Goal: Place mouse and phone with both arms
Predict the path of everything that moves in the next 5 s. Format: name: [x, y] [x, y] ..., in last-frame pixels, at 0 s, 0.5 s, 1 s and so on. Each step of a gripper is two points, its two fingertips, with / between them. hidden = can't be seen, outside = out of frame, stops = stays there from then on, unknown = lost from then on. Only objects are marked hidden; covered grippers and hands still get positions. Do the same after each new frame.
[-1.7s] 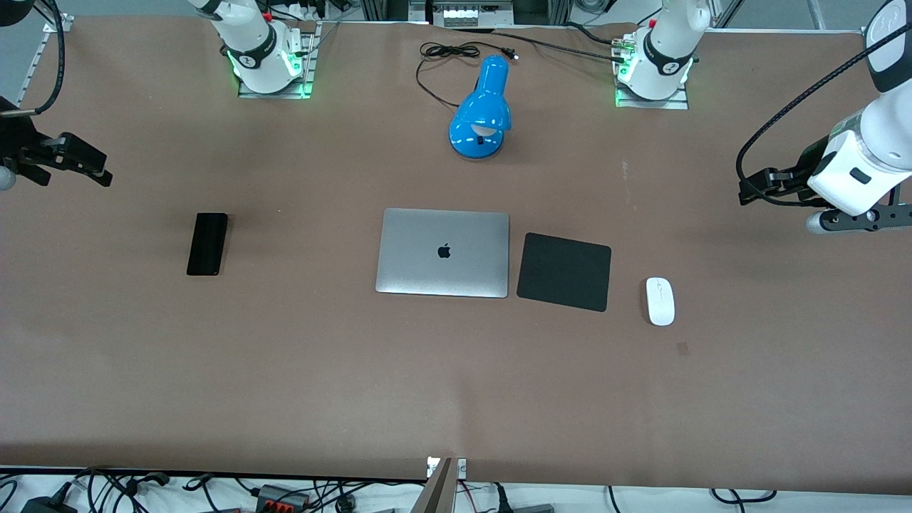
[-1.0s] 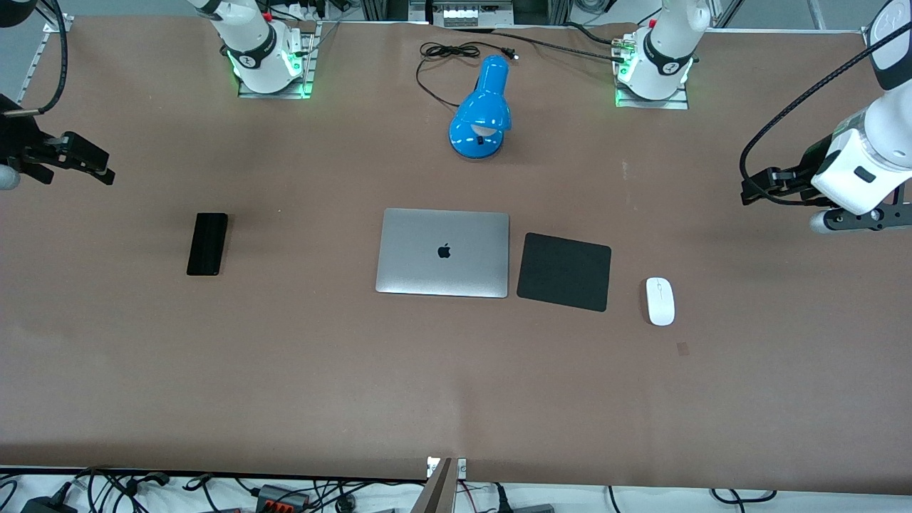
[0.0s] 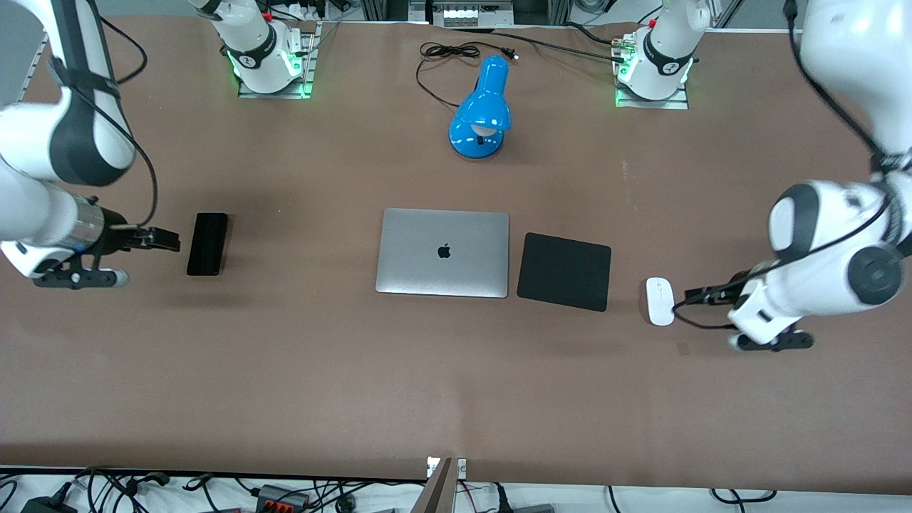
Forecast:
black smartphone: [208, 244] [208, 244] [208, 244] [208, 244] [208, 244] [208, 244] [209, 244] [209, 243] [208, 244] [229, 251] [289, 254]
white computer mouse: [660, 301] [660, 301] [660, 301] [660, 301] [660, 301] [660, 301] [658, 302] [640, 299] [591, 283] [564, 273] [564, 275]
robot's left gripper: [686, 300]/[729, 298] [659, 305]/[698, 304] [644, 301]/[681, 301] [640, 299]/[677, 300] [638, 299]/[675, 299] [640, 298]/[675, 299] [646, 299]/[670, 300] [625, 296]/[649, 298] [574, 280]/[598, 283] [551, 269]/[575, 271] [550, 272]/[574, 274]
robot's right gripper: [131, 247]/[176, 247] [162, 252]/[201, 253] [181, 248]/[217, 250] [188, 248]/[223, 249] [189, 245]/[224, 247] [190, 245]/[225, 246] [192, 244]/[226, 245] [195, 242]/[223, 243] [187, 238]/[216, 239] [219, 252]/[250, 249] [289, 255]/[319, 255]

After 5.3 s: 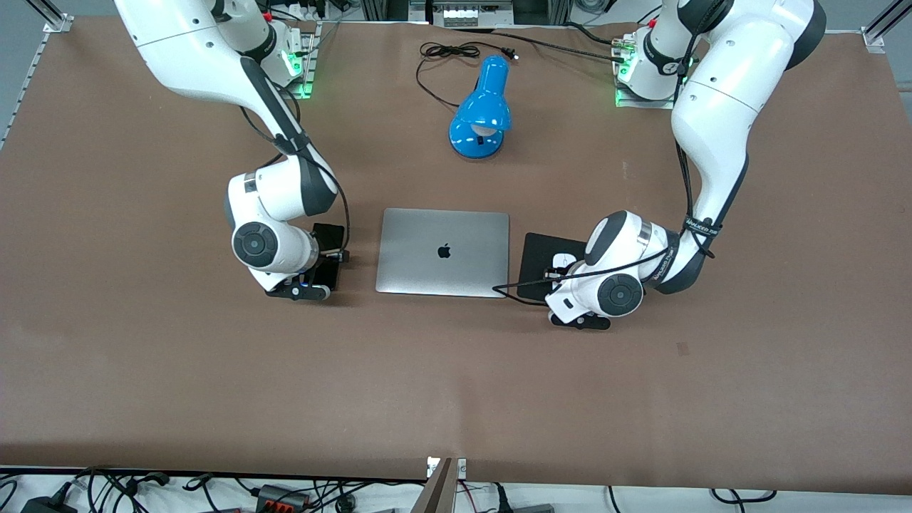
black smartphone: [326, 256] [344, 258] [350, 256] stops
robot's left gripper: [549, 271]/[574, 274] [549, 274]/[579, 277] [575, 291]/[610, 292] [621, 301]/[661, 298] [697, 288]/[740, 281] [742, 226]/[796, 220] [719, 209]/[771, 205] [708, 202]/[760, 197] [727, 208]/[778, 201] stops
robot's right gripper: [308, 254]/[338, 257] [327, 255]/[356, 258] [333, 254]/[362, 256] [336, 252]/[366, 255] [322, 261]/[361, 264] [238, 267]/[285, 268] [142, 265]/[194, 270] [48, 248]/[103, 252] [33, 245]/[93, 247] [46, 225]/[105, 227] [70, 197]/[125, 198]

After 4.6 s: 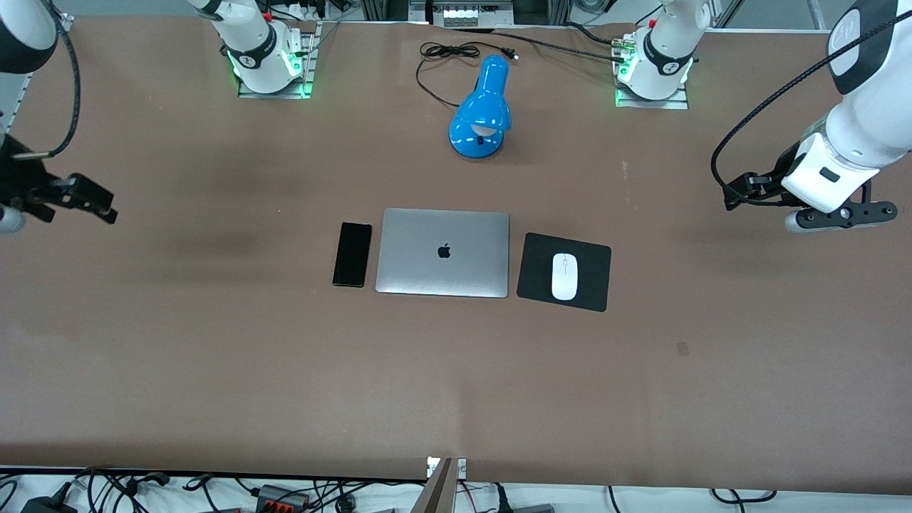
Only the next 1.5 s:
robot's right gripper: [55, 217]/[112, 218] [69, 196]/[124, 197] stops

